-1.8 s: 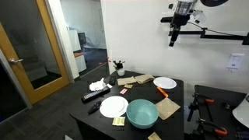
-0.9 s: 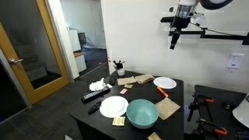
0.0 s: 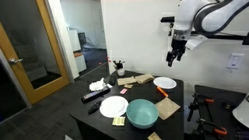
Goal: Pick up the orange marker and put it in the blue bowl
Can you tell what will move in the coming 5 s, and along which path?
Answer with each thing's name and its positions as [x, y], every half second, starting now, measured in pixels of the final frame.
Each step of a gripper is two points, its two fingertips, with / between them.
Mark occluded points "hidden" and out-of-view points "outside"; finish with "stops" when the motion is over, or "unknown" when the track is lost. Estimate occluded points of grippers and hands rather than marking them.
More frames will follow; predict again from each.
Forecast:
orange marker: [163, 92] [163, 92] [163, 92] [163, 92] [163, 92] [163, 92] [163, 92] [163, 92] [163, 91] [159, 87] [152, 80]
gripper: [177, 60]/[170, 66] [176, 73]/[168, 79] [176, 80]/[167, 85] [174, 83]/[166, 87] [175, 85]/[166, 90] [174, 87]/[164, 92] [170, 88]/[161, 92] [167, 90]/[160, 92] [164, 91]/[162, 92] [160, 86]/[158, 87] [152, 80]/[150, 81]

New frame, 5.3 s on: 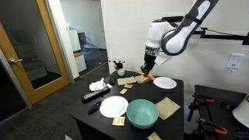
orange marker: [147, 75] [140, 66] [134, 63] [136, 64] [146, 70] [151, 82] [151, 94] [150, 102] [147, 108] [142, 116] [144, 119]
gripper: [146, 75]/[145, 76] [140, 65]/[139, 66] [133, 63]/[132, 64] [134, 64]/[135, 65] [144, 70]/[146, 71] [149, 82]/[152, 83] [149, 93]/[151, 95] [150, 102]/[152, 105] [145, 106]/[147, 108] [140, 104]/[144, 111] [137, 91]/[144, 102]

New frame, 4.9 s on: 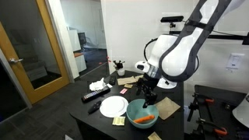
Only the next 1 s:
gripper: [138, 95]/[144, 107] [139, 81]/[144, 91] [141, 73]/[145, 82]

